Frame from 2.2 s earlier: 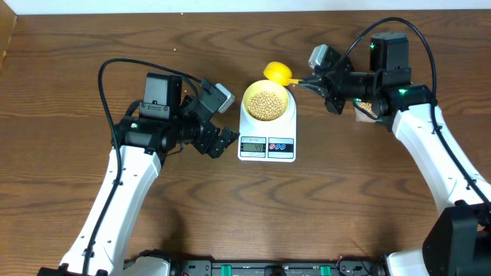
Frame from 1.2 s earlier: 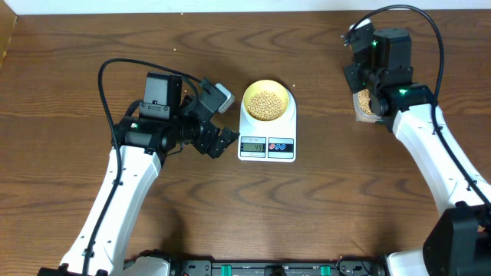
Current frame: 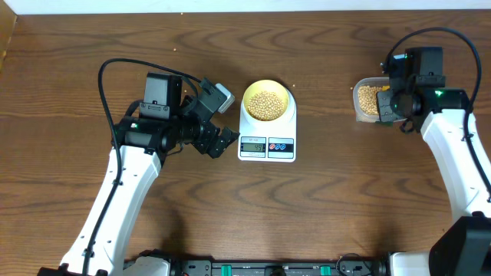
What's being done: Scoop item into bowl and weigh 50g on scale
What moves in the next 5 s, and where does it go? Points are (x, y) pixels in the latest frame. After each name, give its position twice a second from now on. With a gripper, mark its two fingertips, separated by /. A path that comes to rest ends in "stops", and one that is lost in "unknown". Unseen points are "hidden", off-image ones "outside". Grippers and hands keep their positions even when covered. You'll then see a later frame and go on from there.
yellow measuring scoop: (392, 90) (385, 103) (381, 96) (397, 77) (379, 74) (371, 76) (388, 95) (386, 102) (372, 99) (353, 87) (333, 74)
robot's right gripper: (391, 102)/(391, 102) (382, 124)/(382, 124) (379, 113)/(379, 113) (394, 95)/(394, 95) (381, 92)/(381, 92) (378, 94)/(378, 94) (393, 111)/(393, 111) (389, 116)/(389, 116) (378, 115)/(378, 115) (385, 109)/(385, 109) (373, 89)/(373, 89)

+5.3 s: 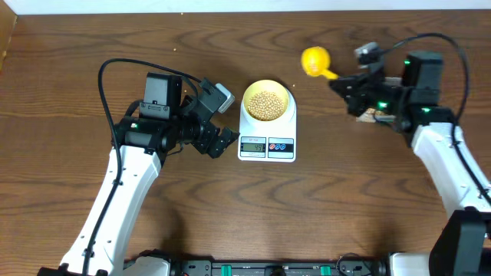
yellow measuring scoop: (321, 66) (296, 74) (291, 75) (293, 74) (302, 70) (310, 66) (314, 63) (302, 68) (290, 73) (285, 75) (285, 75)
robot's right gripper: (333, 82)/(333, 82) (304, 92)/(304, 92) (306, 90)/(306, 90) (306, 89)/(306, 89) (307, 89)/(307, 89) (324, 77)/(324, 77) (324, 77)/(324, 77) (326, 74)/(326, 74) (301, 88)/(301, 88) stops

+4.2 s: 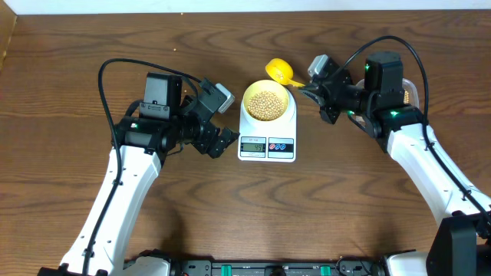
yellow measuring scoop: (285, 75) (285, 75) (285, 75) (285, 75) (309, 65) (351, 48) (395, 62) (419, 81) (403, 82) (395, 86) (387, 100)
robot's right gripper: (300, 89)/(300, 89) (300, 89)/(300, 89) (300, 89)/(300, 89) (300, 89)/(300, 89) (301, 87)/(301, 87) (339, 66)/(339, 66) (400, 72)/(400, 72) (419, 98)/(419, 98) (392, 92)/(392, 92) (383, 99)/(383, 99) (375, 94)/(390, 108)

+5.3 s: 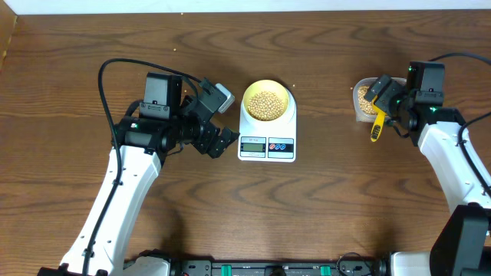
robot's right gripper: (372, 87)/(402, 108) (374, 90)/(415, 95) (381, 91)/(425, 93) stops

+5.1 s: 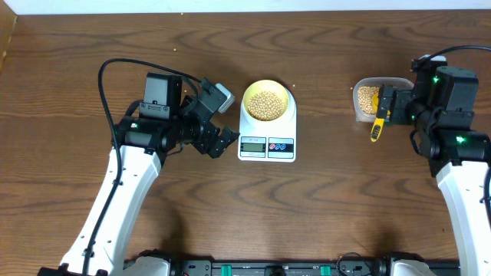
robot's left gripper: (214, 112)/(237, 135) (214, 113)/(237, 136) (213, 110)/(238, 132) (209, 111)/(236, 130) (203, 136)/(232, 154) (192, 149)/(223, 165) (178, 149)/(212, 160) (166, 150)/(202, 157) (162, 156)/(194, 157) (159, 155)/(193, 157) (157, 154)/(193, 158)

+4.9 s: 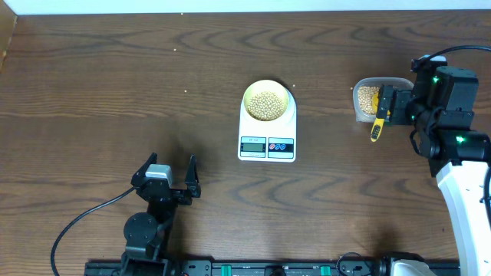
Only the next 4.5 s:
robot's left gripper: (157, 154)/(193, 158) (146, 155)/(183, 156) stops

